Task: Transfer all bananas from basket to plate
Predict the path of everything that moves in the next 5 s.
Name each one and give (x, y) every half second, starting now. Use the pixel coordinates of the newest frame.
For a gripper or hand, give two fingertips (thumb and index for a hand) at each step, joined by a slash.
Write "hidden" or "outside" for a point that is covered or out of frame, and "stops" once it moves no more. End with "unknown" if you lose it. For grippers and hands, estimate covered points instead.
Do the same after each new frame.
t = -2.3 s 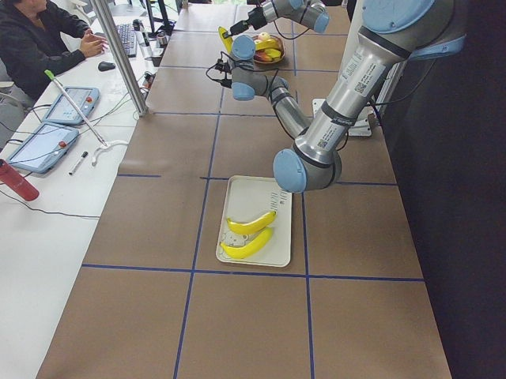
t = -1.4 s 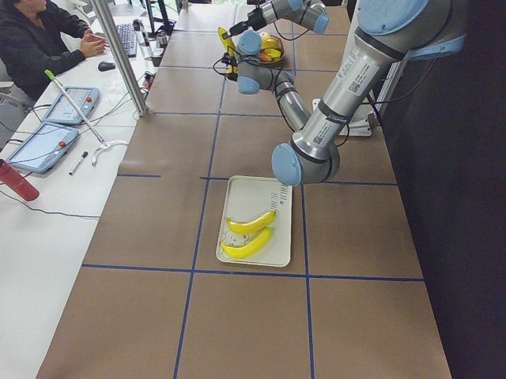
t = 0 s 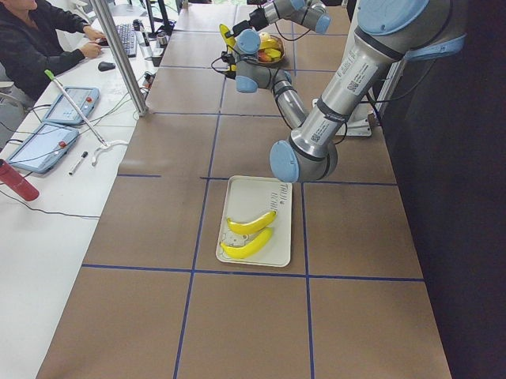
yellow banana: (230, 48) (222, 51) (222, 77) (228, 118) (234, 159) (241, 179) (249, 192) (257, 206) stops
robot's left gripper: (239, 67)/(229, 64) (226, 72)/(217, 69) (228, 97)/(220, 91) (227, 129)/(222, 121) (228, 172)/(225, 162) (233, 203)/(231, 193) (241, 213)/(240, 204) (245, 218)/(244, 207) (250, 212)/(250, 193) (249, 188)/(247, 169) (247, 178)/(245, 159)
robot's right gripper: (225, 36)/(228, 37) (238, 25)/(240, 28) (247, 23)/(247, 22) (244, 26)/(245, 19) (246, 26)/(246, 17) (245, 26)/(246, 18) (247, 27)/(248, 20) (247, 28)/(249, 20) (251, 28)/(251, 20) (257, 29)/(257, 20) (257, 42)/(256, 33)

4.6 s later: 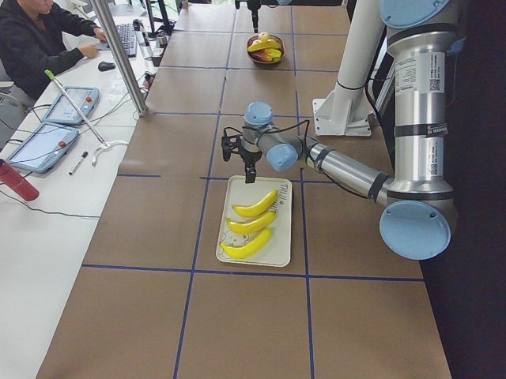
yellow banana: (263, 46) (263, 46) (263, 46) (262, 44) (260, 41) (249, 35) (238, 30) (231, 30) (226, 33) (226, 36) (227, 39)
robot's left gripper: (248, 183)/(246, 163) (247, 178)/(245, 158) (247, 176)/(244, 157) (246, 176)/(244, 156) (246, 175)/(244, 156) (247, 171)/(245, 152) (245, 139)/(239, 121) (246, 107)/(231, 92) (239, 91)/(221, 80) (244, 81)/(226, 71) (244, 74)/(227, 63)
robot's right gripper: (257, 31)/(257, 22) (258, 45)/(257, 36) (261, 49)/(259, 40) (261, 50)/(260, 43) (259, 44)/(258, 40) (257, 35)/(256, 30) (239, 29)/(239, 25) (226, 33)/(226, 30) (224, 35)/(223, 33) (223, 37)/(223, 34) (225, 39)/(225, 36)

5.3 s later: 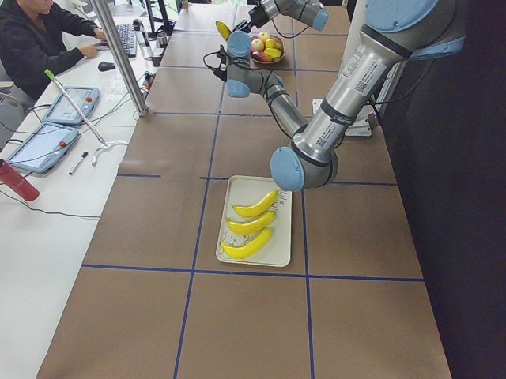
yellow banana: (229, 41) (229, 41) (229, 42) (230, 42) (230, 42) (229, 43) (226, 53) (228, 75) (232, 101) (236, 127) (240, 152)
robot's left gripper: (242, 74)/(225, 62) (243, 71)/(226, 60) (246, 68)/(228, 57) (241, 64)/(233, 59) (241, 63)/(233, 59) (239, 65)/(231, 61) (234, 76)/(226, 72) (233, 97)/(227, 91) (234, 109)/(230, 101) (234, 141)/(232, 133) (235, 177)/(234, 169)
robot's right gripper: (227, 40)/(226, 38) (227, 40)/(227, 38) (228, 40)/(227, 38) (229, 40)/(228, 38) (232, 41)/(231, 38) (239, 34)/(236, 31) (248, 21)/(244, 19) (243, 11)/(240, 7) (241, 4)/outside stops

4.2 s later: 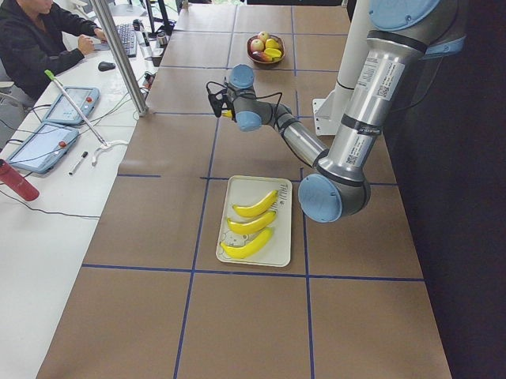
yellow banana: (234, 113) (238, 138) (242, 163) (246, 188) (248, 192) stops
hand on the left: (89, 38)/(93, 43) (90, 38)/(96, 43) (92, 39)/(98, 43) (94, 39)/(101, 43) (93, 39)/(99, 43) (92, 39)/(97, 43) (91, 39)/(96, 43) (92, 40)/(98, 43) (94, 40)/(100, 44) (96, 41)/(103, 44) (98, 42)/(105, 44)
robot's left gripper: (234, 120)/(230, 112) (234, 159)/(233, 150) (237, 187)/(235, 179) (239, 202)/(238, 194) (238, 208)/(238, 199) (238, 211)/(238, 195) (236, 208)/(238, 191) (223, 213)/(229, 196) (212, 232)/(220, 211) (221, 254)/(225, 227) (231, 258)/(232, 230)

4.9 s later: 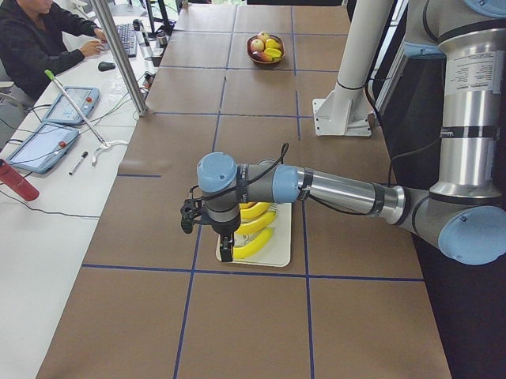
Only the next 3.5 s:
robot's left gripper: (230, 258)/(231, 230) (233, 261)/(232, 233) (231, 272)/(231, 244) (228, 276)/(228, 247) (226, 277)/(227, 249) stops

